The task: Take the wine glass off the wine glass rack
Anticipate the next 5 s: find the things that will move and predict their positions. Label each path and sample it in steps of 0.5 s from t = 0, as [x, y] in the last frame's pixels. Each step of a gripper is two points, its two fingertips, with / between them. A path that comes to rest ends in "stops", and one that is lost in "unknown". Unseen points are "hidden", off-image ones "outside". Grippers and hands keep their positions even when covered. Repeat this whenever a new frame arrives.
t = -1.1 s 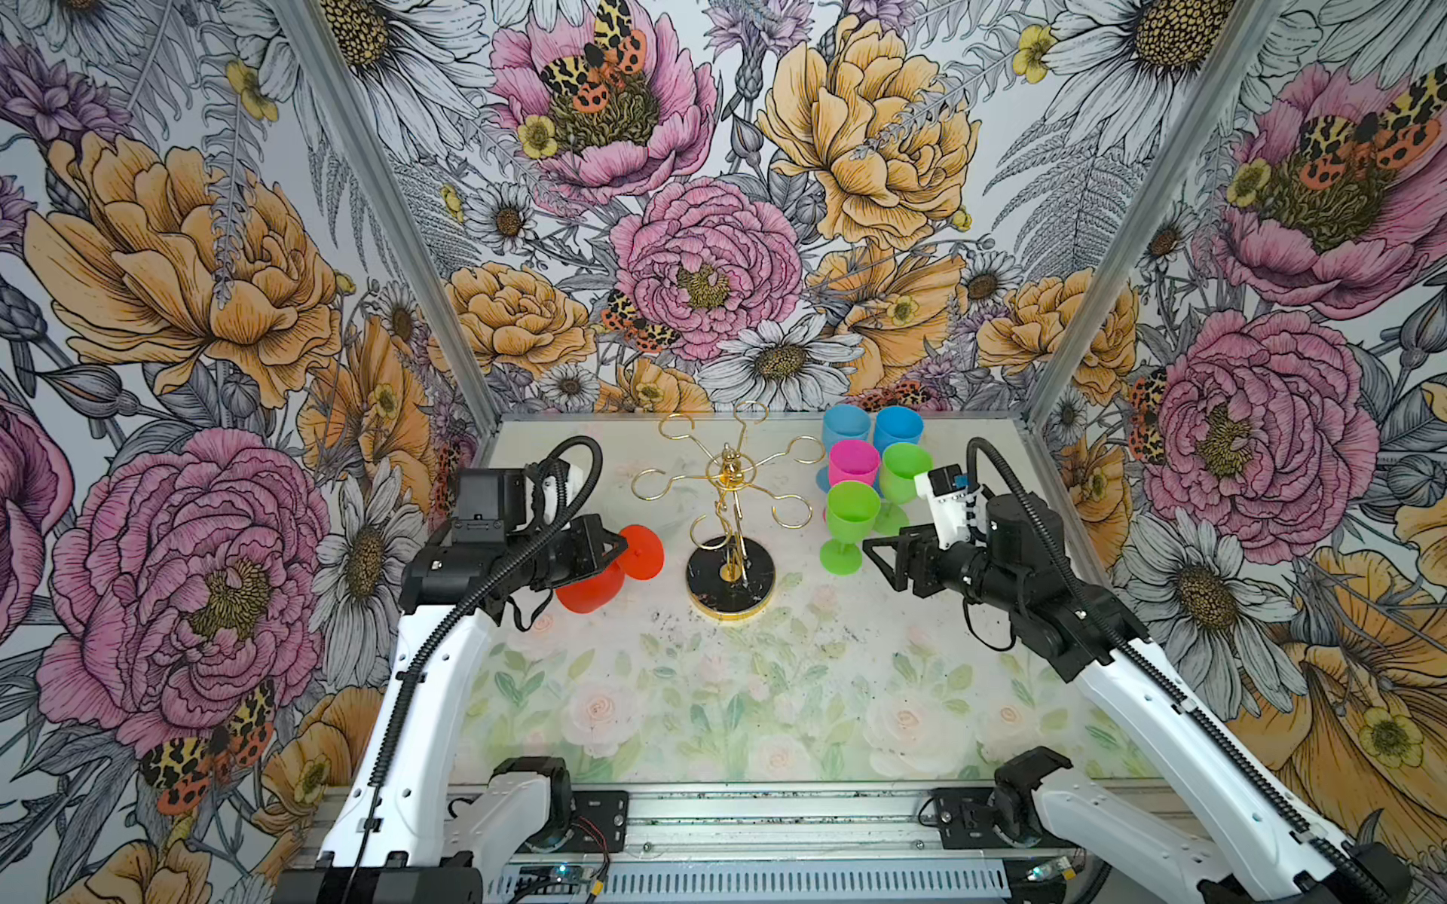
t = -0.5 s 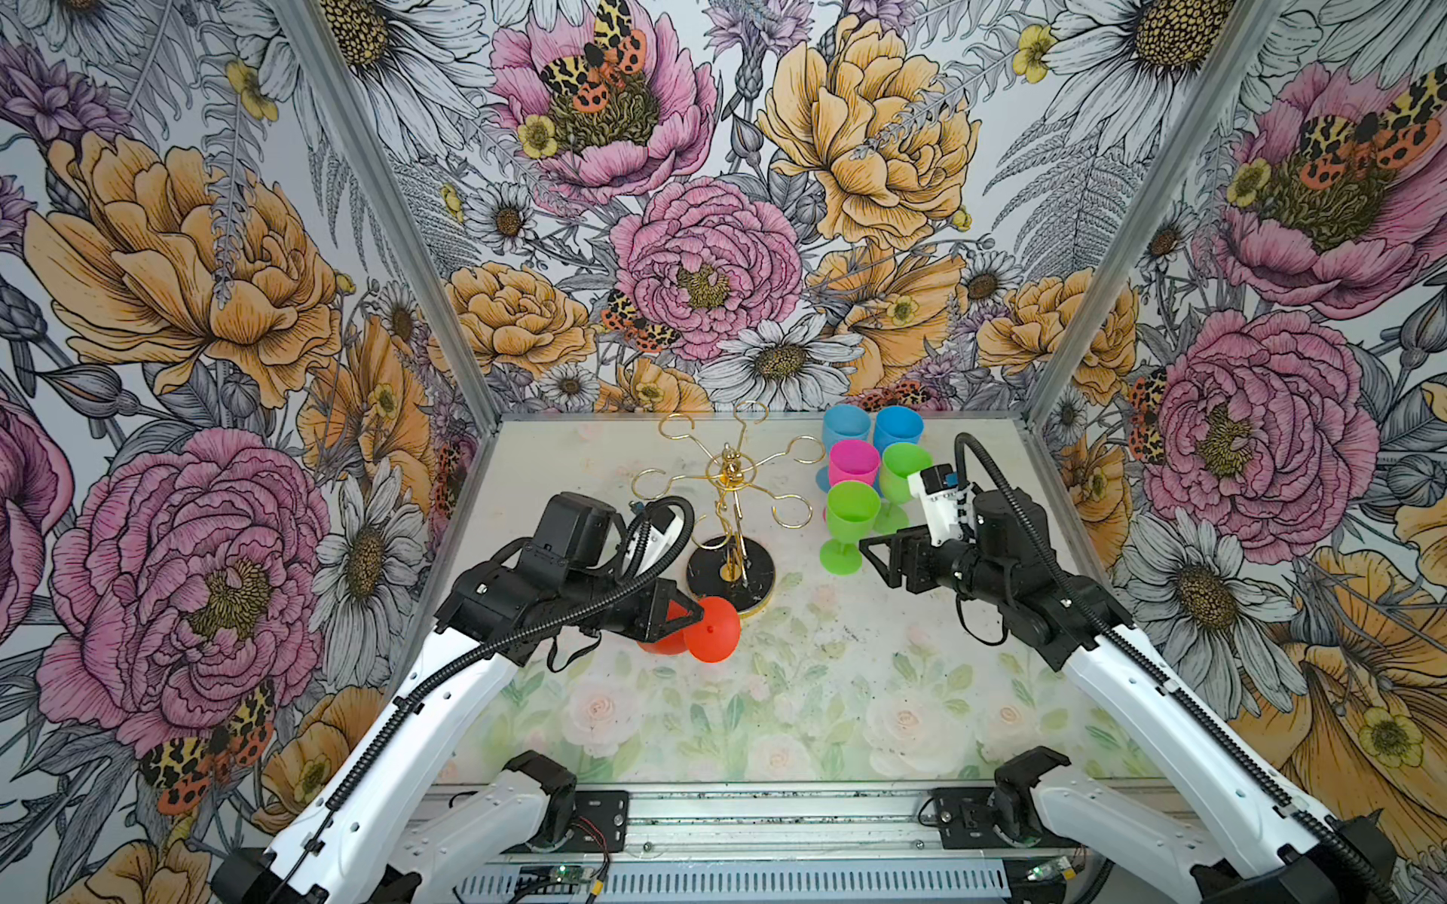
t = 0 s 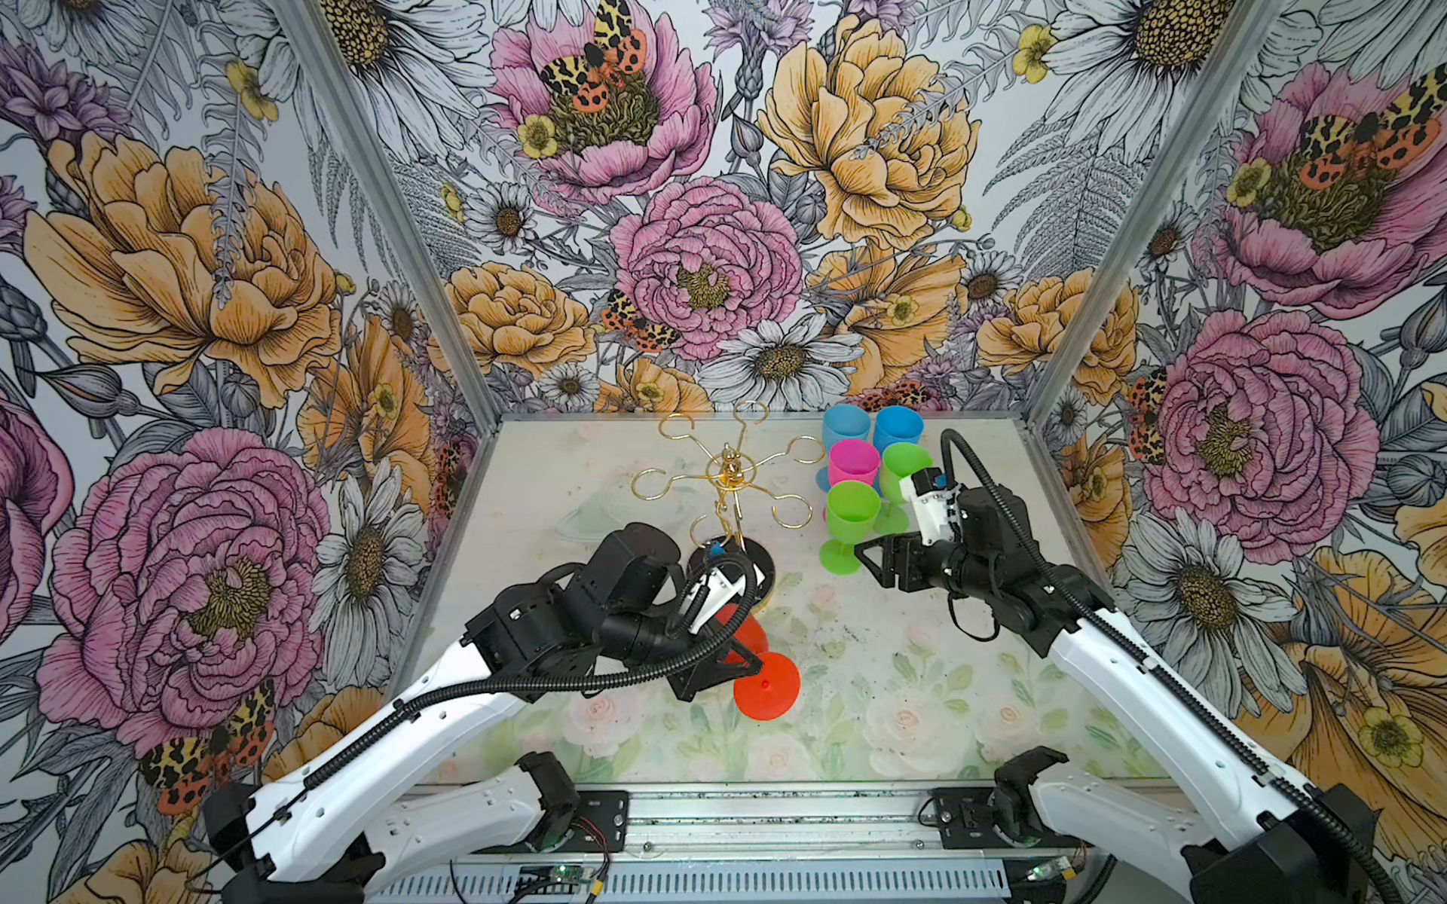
red plastic wine glass: [755, 667] [778, 643] [800, 619] [807, 615] [810, 604] [813, 599] [818, 595] [843, 593] [886, 589] [913, 569] [910, 540]
robot's left gripper: [756, 666]/[757, 667] [806, 675]/[807, 677] [802, 693]/[803, 696] [792, 689]/[792, 691] [785, 680]/[785, 681] [782, 672]/[781, 674] [787, 665]/[782, 679] [782, 649]/[786, 686] [706, 597]/[748, 637] [643, 587]/[704, 618] [576, 587]/[647, 601]
robot's right gripper: [857, 549]/[892, 544] [857, 550]/[890, 548] [851, 540]/[884, 539] [832, 551]/[856, 550] [825, 557]/[839, 557] [827, 558]/[831, 558] [837, 555]/[837, 555] [863, 559]/[864, 559] [918, 553]/[919, 553] [949, 539]/[950, 539] [940, 511]/[942, 511]

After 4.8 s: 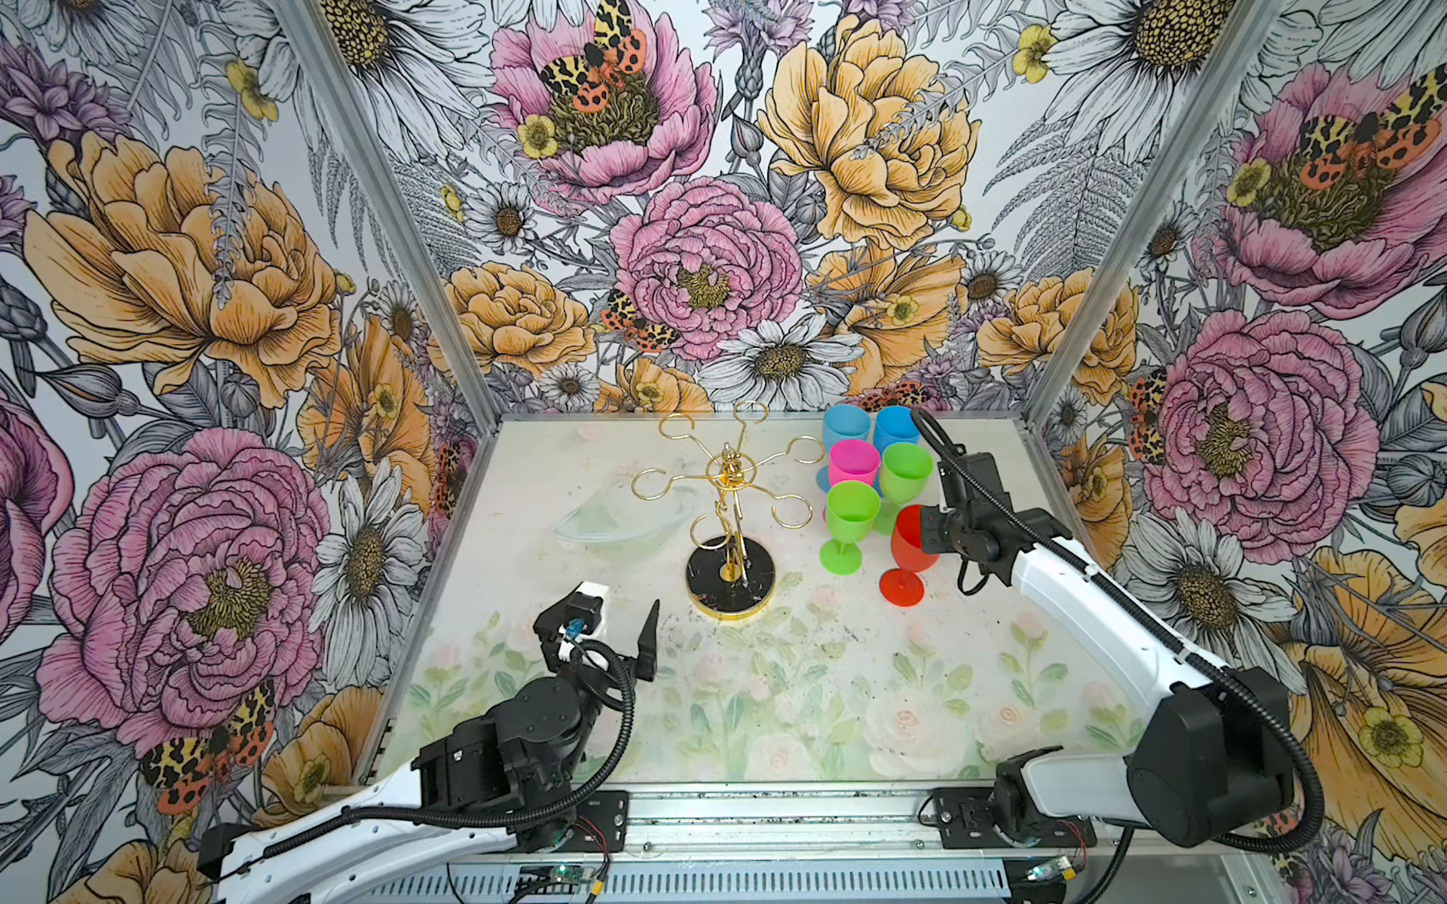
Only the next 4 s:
red plastic wine glass: [913, 549] [902, 522] stops
robot's left gripper: [589, 585]/[658, 603] [568, 586]/[640, 597] [547, 579]/[619, 577] [514, 562]/[581, 545] [521, 545]/[582, 530] [539, 533]/[597, 526] [548, 526]/[604, 521] stops
robot's right gripper: [943, 522]/[945, 522] [932, 496]/[933, 496] [923, 489]/[944, 489] [961, 461]/[1012, 468] [976, 516]/[1031, 529] [965, 522]/[1023, 536] stops

